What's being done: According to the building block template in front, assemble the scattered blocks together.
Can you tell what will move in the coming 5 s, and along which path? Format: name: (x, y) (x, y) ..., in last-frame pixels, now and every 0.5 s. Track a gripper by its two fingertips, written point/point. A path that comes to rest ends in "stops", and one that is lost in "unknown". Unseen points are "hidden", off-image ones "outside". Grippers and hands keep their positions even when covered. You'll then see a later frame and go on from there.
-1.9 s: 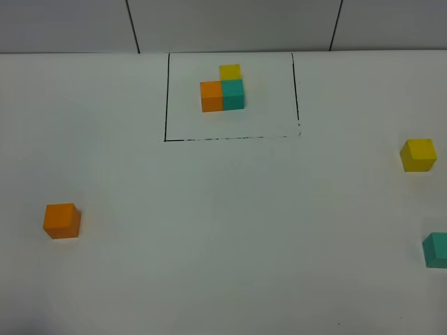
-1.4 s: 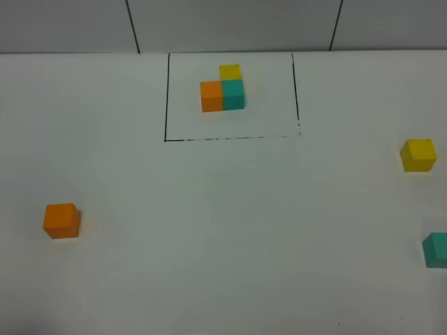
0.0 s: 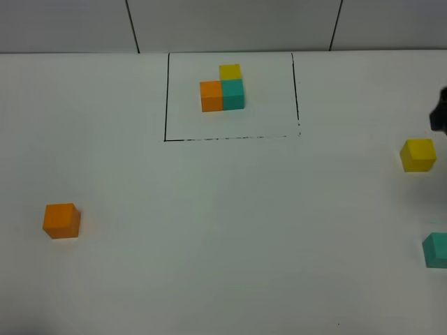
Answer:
yellow block: (418, 155) (418, 155) (418, 155) (402, 150) (381, 144) (360, 138) (316, 140) (271, 142) (251, 148) (249, 154) (249, 154)
right gripper: (434, 130)/(446, 140) (400, 116)/(446, 119) (394, 138)/(446, 139) (384, 148)/(423, 141) (372, 152)/(391, 135) (359, 156)/(360, 129) (319, 158)/(317, 131) (278, 159)/(274, 134) (259, 165)/(255, 140) (257, 172)/(254, 147) (257, 173)/(254, 147)

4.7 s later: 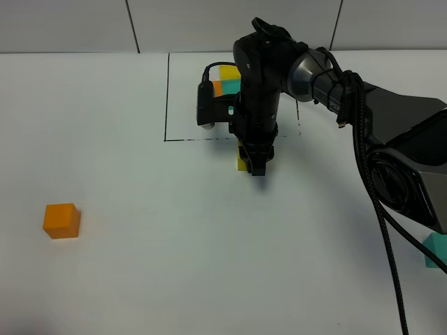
teal block: (439, 250) (439, 250) (439, 250) (439, 250) (439, 250) (440, 250) (441, 250) (433, 249) (392, 241) (313, 229) (267, 211)
right gripper: (257, 172)/(254, 147) (256, 170)/(253, 145) (259, 160)/(257, 140) (325, 181)/(318, 157) (401, 223)/(410, 220) (431, 246)/(446, 250) (431, 255)/(446, 257) (421, 257)/(443, 260) (377, 248)/(411, 254) (297, 240)/(330, 241) (252, 223)/(283, 220)

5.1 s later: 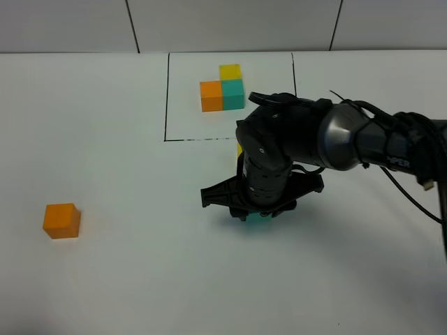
teal block: (258, 206) (247, 191) (253, 186) (250, 183) (250, 183) (250, 183) (250, 179) (250, 176) stops
right gripper: (243, 218)/(274, 215) (233, 204)/(263, 200) (238, 198)/(268, 195) (235, 195)/(265, 193) (235, 196)/(265, 195) (235, 197)/(265, 195) (235, 193)/(264, 192) (235, 190)/(264, 189) (231, 189)/(266, 187) (226, 188)/(270, 186) (239, 184)/(287, 181)

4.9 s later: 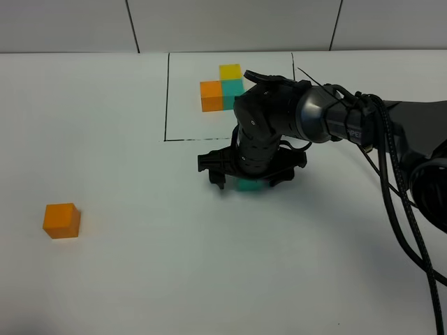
right gripper: (221, 188)/(272, 185) (295, 171)/(333, 168) (369, 155)/(393, 152) (425, 169)/(435, 167) outside outside outside outside outside outside outside

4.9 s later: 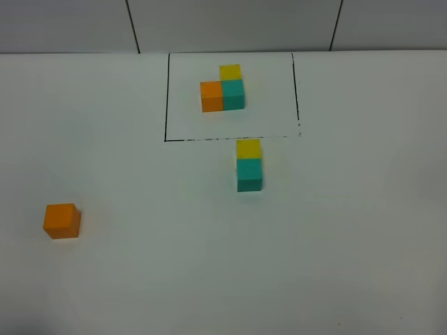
left gripper: outside outside outside outside outside outside (73, 214)/(15, 215) (75, 217)/(19, 218) (79, 222)/(24, 222) (82, 229)/(30, 229) (75, 230)/(38, 230)

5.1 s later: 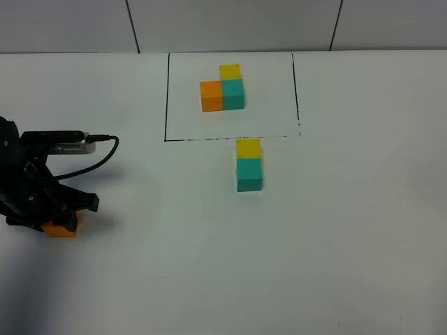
orange block: (60, 220) (94, 194) (182, 172) (201, 175) (209, 174) (216, 174) (216, 174) (218, 173) stops
left gripper: (73, 230)/(40, 230) (100, 210)/(78, 197) (170, 202)/(176, 176) (190, 202)/(194, 176) (194, 201)/(200, 176) (198, 201)/(205, 175) (199, 201)/(207, 175) stops

